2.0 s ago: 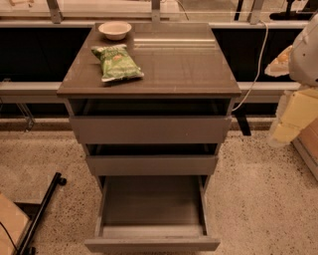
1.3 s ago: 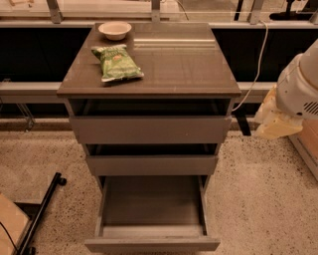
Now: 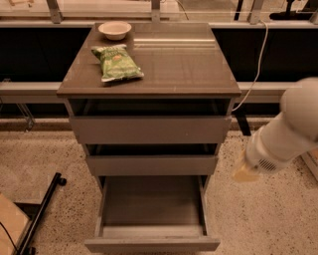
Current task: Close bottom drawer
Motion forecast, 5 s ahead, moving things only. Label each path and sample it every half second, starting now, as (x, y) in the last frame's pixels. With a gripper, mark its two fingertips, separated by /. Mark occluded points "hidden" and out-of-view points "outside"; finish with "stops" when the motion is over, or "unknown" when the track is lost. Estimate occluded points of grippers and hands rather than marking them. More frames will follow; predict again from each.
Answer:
robot gripper with yellow fingers: (235, 178)/(239, 162) (219, 198)/(224, 187) (214, 203)/(219, 193) (210, 204)/(216, 195) (203, 208)/(209, 202) (199, 219)/(206, 215) (197, 234)/(203, 226) (197, 236)/(202, 228) (196, 241)/(200, 231) (194, 244)/(198, 233) (193, 246)/(197, 234)

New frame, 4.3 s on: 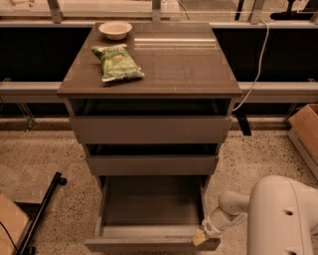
gray drawer: (153, 214) (153, 214) (153, 214) (153, 214) (153, 214) (153, 210) (153, 206) (153, 203) (153, 200) (153, 194) (153, 194)
robot gripper with yellow fingers: (194, 243)/(198, 233) (193, 246)/(197, 234) (193, 246)/(197, 234) (192, 246)/(196, 235) (189, 248)/(193, 239) (183, 247)/(184, 245) (185, 248)/(186, 245) (187, 244)/(189, 238) (190, 240)/(192, 231) (188, 230)/(191, 221) (187, 231)/(190, 222)

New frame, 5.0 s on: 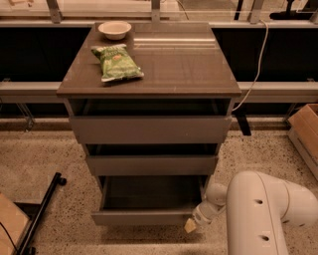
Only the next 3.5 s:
gray drawer: (153, 194) (153, 187) (153, 180) (153, 180) (153, 177) (153, 175) stops
robot gripper with yellow fingers: (187, 231)/(190, 222) (184, 223)/(187, 215) (184, 218)/(187, 211) (184, 214)/(187, 208) (184, 206)/(186, 202) (183, 202)/(186, 198) (181, 203)/(184, 199) (174, 208)/(176, 205)

